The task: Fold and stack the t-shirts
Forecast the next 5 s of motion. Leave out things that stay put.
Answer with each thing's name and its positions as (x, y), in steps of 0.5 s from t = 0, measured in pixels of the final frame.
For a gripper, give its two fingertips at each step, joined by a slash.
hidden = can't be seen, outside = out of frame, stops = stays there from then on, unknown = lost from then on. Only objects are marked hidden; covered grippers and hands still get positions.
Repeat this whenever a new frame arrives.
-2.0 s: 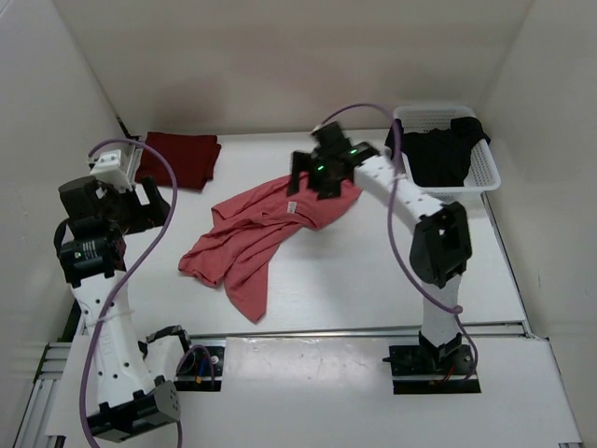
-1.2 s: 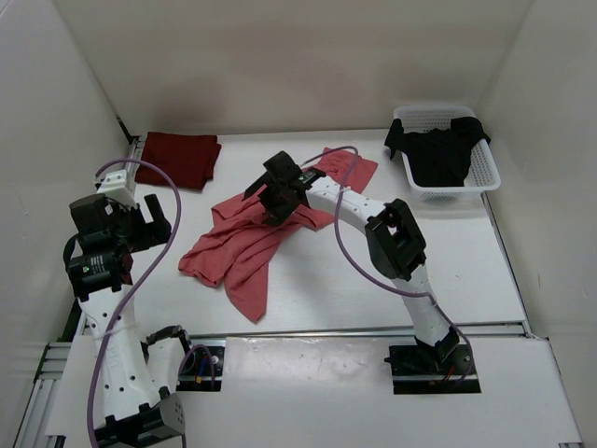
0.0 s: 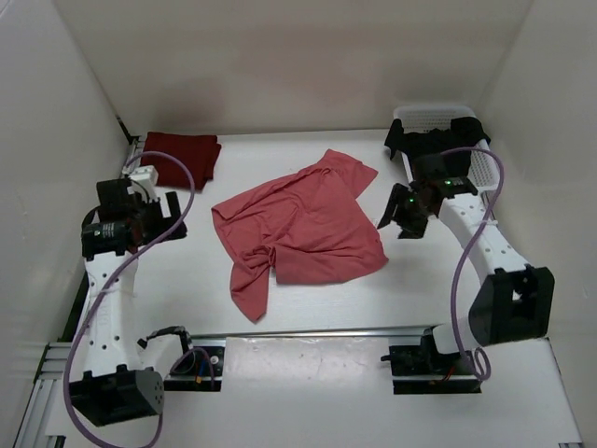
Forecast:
coral red t-shirt: (299, 229) (299, 229) (299, 229) (299, 230) (306, 227) (312, 224) (312, 224) (312, 225) (309, 200) (304, 171) (301, 177)
robot's left gripper: (152, 233)/(185, 227) (202, 265)/(231, 272) (173, 270)/(203, 266) (192, 268)/(220, 270) (226, 280)/(251, 294) (262, 292)/(280, 315) (277, 291)/(292, 317) (288, 306)/(299, 331) (282, 309)/(282, 309) (225, 128)/(225, 128) (208, 243)/(208, 243)
robot's right gripper: (378, 227)/(397, 235) (309, 252)/(332, 245) (270, 294)/(289, 278) (304, 279)/(304, 279) (404, 261)/(404, 261) (430, 248)/(430, 248) (426, 246)/(426, 246) (426, 248)/(426, 248) (423, 251)/(423, 251) (402, 121)/(402, 121) (368, 272)/(373, 270)

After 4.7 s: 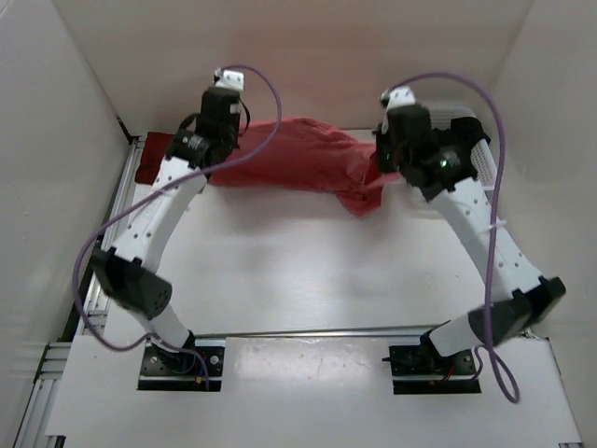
coral red t-shirt: (302, 161) (300, 187) (298, 214) (297, 239) (296, 231) (295, 222) (321, 122) (310, 168) (304, 212) (302, 220) (301, 222)
robot's left gripper: (221, 133)/(221, 133) (197, 287)/(197, 287) (203, 289)/(203, 289) (200, 289)/(200, 289) (201, 285)/(201, 285) (201, 245)/(201, 245) (193, 76)/(193, 76) (204, 182)/(204, 182) (186, 267)/(186, 267) (197, 265)/(197, 265) (200, 262)/(200, 262)
robot's right gripper: (384, 156)/(384, 156) (359, 298)/(380, 293) (368, 292)/(387, 301) (368, 283)/(385, 292) (377, 285)/(389, 291) (365, 229)/(365, 229) (408, 52)/(408, 52) (376, 203)/(376, 203) (386, 260)/(386, 260) (374, 231)/(387, 238) (382, 295)/(401, 298)

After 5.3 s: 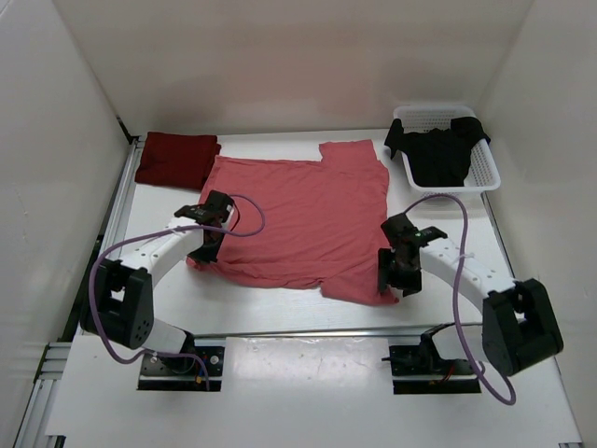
robot's left gripper: (200, 262)/(200, 262) (197, 259)/(197, 259) (191, 267)/(191, 267) (192, 266)/(192, 266) (187, 274)/(187, 274) (186, 289)/(186, 289) (186, 293)/(186, 293) (188, 291)/(188, 291) stops
robot's right gripper: (383, 292)/(403, 294) (380, 291)/(380, 291) (366, 300)/(366, 300) (370, 302)/(370, 302) (372, 296)/(372, 296) (375, 304)/(375, 304) (376, 306)/(376, 306) (376, 308)/(376, 308) stops

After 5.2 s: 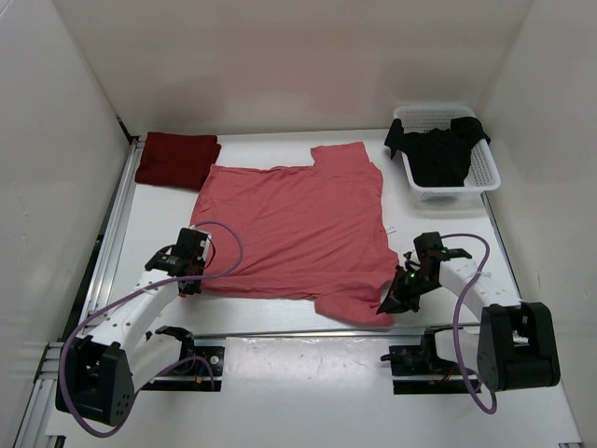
robot's left gripper: (186, 288)/(186, 288) (186, 288)/(186, 288) (189, 289)/(189, 289) (195, 272)/(195, 272) (200, 252)/(200, 252) (199, 256)/(199, 256) (199, 257)/(199, 257) (197, 262)/(197, 262) (193, 263)/(193, 263) (185, 269)/(185, 269) (179, 270)/(179, 270)
robot's right gripper: (378, 312)/(378, 312) (378, 312)/(378, 312) (378, 308)/(378, 308) (372, 283)/(380, 288) (387, 278)/(403, 287) (386, 309)/(402, 318) (381, 321)/(399, 326) (375, 317)/(386, 320) (370, 319)/(370, 319) (355, 278)/(355, 278) (371, 276)/(371, 276)

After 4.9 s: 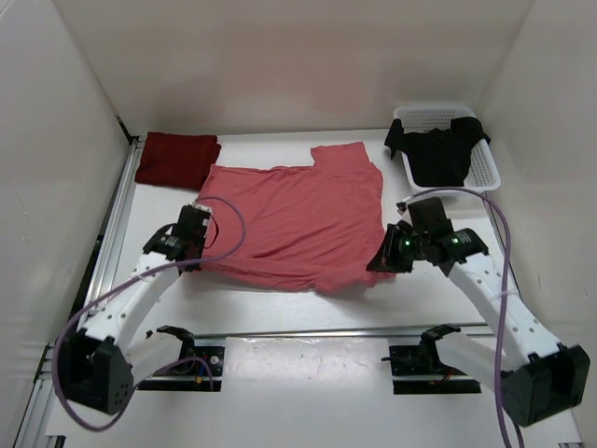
coral red t-shirt: (296, 224) (286, 243) (286, 225) (291, 144) (299, 184) (292, 223) (289, 222) (287, 217) (287, 217) (286, 219) (284, 224)
robot's left gripper: (182, 262)/(182, 262) (170, 295)/(170, 295) (184, 265)/(184, 265) (178, 99)/(178, 99) (189, 224)/(189, 224) (175, 288)/(175, 288) (189, 240)/(189, 240) (184, 239)/(184, 239) (161, 211)/(188, 214) (161, 259)/(189, 258) (169, 262)/(189, 260)
robot's right gripper: (368, 267)/(368, 267) (374, 298)/(374, 298) (369, 226)/(369, 226) (413, 85)/(413, 85) (386, 246)/(386, 246) (384, 303)/(384, 303) (377, 231)/(377, 231) (373, 217)/(373, 217) (371, 190)/(385, 195) (380, 264)/(394, 272) (376, 265)/(388, 274)

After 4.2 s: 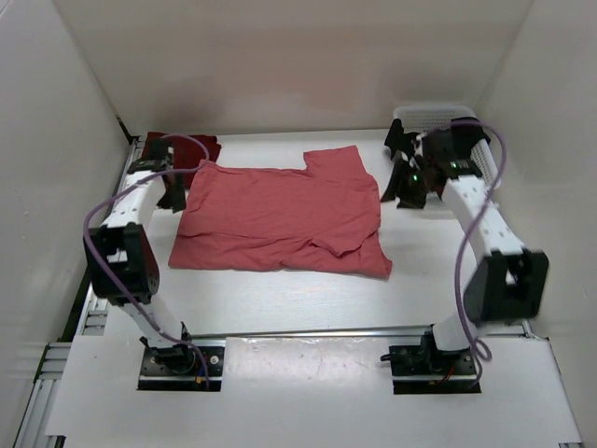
coral red t-shirt: (287, 217) (285, 221) (283, 225) (282, 230) (283, 237) (285, 244) (286, 250) stops
robot's left gripper: (144, 212)/(173, 211) (163, 261)/(191, 259) (179, 261)/(182, 260) (170, 273)/(170, 273) (149, 296)/(175, 294) (161, 207)/(184, 204) (185, 250)/(211, 253) (174, 278)/(201, 282) (170, 278)/(197, 281) (168, 284)/(195, 287) (163, 287)/(190, 288)
robot's right gripper: (381, 201)/(396, 206) (378, 270)/(391, 279) (379, 263)/(383, 266) (395, 274)/(395, 274) (404, 290)/(417, 304) (370, 182)/(385, 189) (358, 277)/(374, 282) (343, 283)/(359, 294) (342, 281)/(352, 290) (339, 249)/(339, 249) (300, 238)/(314, 240)

